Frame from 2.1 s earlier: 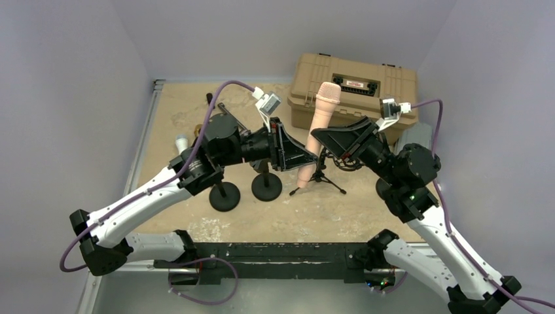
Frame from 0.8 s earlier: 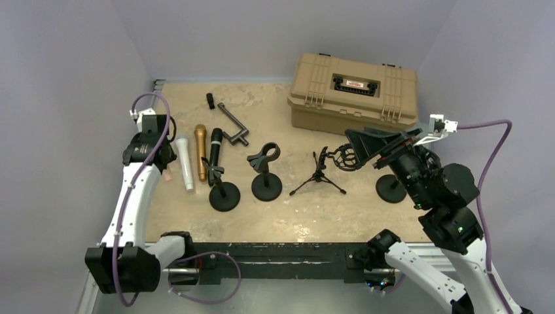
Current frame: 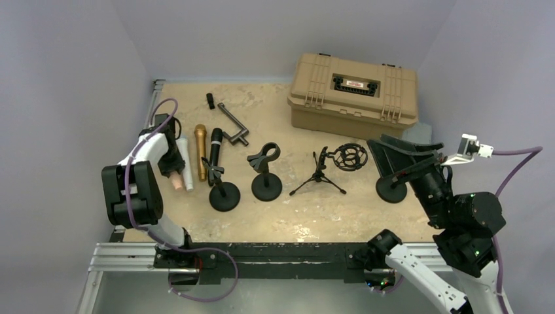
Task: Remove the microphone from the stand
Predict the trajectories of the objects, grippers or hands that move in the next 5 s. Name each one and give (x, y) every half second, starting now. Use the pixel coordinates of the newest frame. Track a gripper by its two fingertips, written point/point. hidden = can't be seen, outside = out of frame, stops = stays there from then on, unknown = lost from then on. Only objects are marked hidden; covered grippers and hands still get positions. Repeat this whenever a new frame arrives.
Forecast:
robot's left gripper: (170, 176)/(177, 174) (177, 177)/(184, 174) (176, 174)/(187, 170) (171, 153)/(186, 147) (205, 122)/(224, 121) (221, 119)/(239, 122) (234, 121)/(250, 126) (239, 124)/(254, 131) (242, 126)/(257, 133) (273, 145)/(286, 157) (357, 171)/(375, 176)
robot's right gripper: (368, 137)/(380, 133) (368, 138)/(380, 135) (370, 136)/(382, 134) (381, 114)/(409, 122) (409, 122)/(435, 134) (436, 111)/(455, 124) (432, 118)/(456, 137) (426, 124)/(447, 149) (410, 123)/(430, 144) (433, 106)/(457, 130) (429, 87)/(454, 107)

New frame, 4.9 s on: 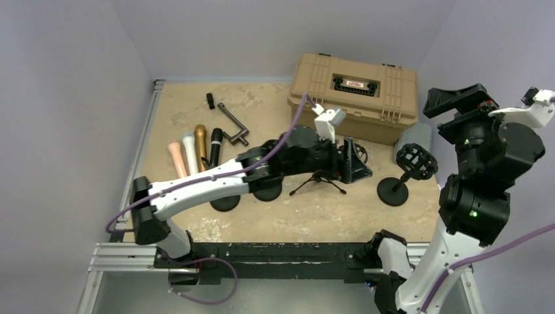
black round-base stand with shock mount: (406, 175) (406, 175) (406, 175) (406, 175) (406, 175) (408, 174) (402, 167) (382, 158) (374, 156) stops
robot's left gripper: (353, 166)/(370, 172) (375, 172)/(393, 168) (390, 178)/(406, 173) (396, 179)/(415, 177) (403, 168)/(418, 164) (410, 173)/(411, 172) (390, 163)/(391, 163) (378, 150)/(380, 150) (370, 144)/(372, 143) (358, 139)/(374, 133) (331, 122)/(355, 124)
robot's right gripper: (435, 88)/(459, 111) (409, 99)/(438, 104) (406, 102)/(431, 107) (406, 101)/(431, 108) (406, 101)/(431, 108) (406, 101)/(431, 108) (408, 99)/(434, 109) (408, 98)/(434, 109) (407, 102)/(430, 116) (396, 118)/(419, 133) (394, 114)/(411, 126)

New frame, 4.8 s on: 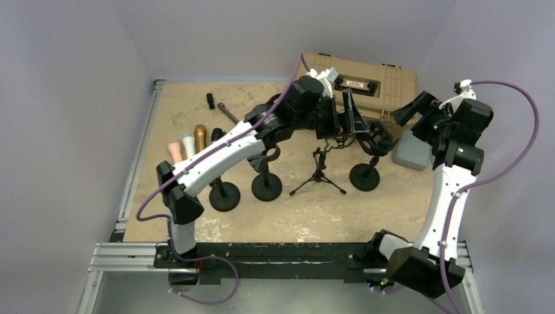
robot's left gripper: (345, 133)/(368, 129) (262, 116)/(284, 135) (241, 126)/(266, 148) (232, 124)/(257, 147) (231, 123)/(258, 144) (233, 123)/(259, 143) (229, 122)/(256, 141) (219, 123)/(246, 139) (188, 141)/(213, 151) (149, 154)/(171, 161) (138, 154)/(157, 160)
robot's right gripper: (394, 113)/(415, 126) (394, 122)/(402, 133) (390, 130)/(397, 138) (390, 133)/(395, 140) (385, 143)/(391, 151) (381, 149)/(387, 157) (393, 120)/(413, 131) (336, 118)/(357, 120) (306, 136)/(329, 135) (328, 131)/(348, 125) (355, 140)/(371, 130)

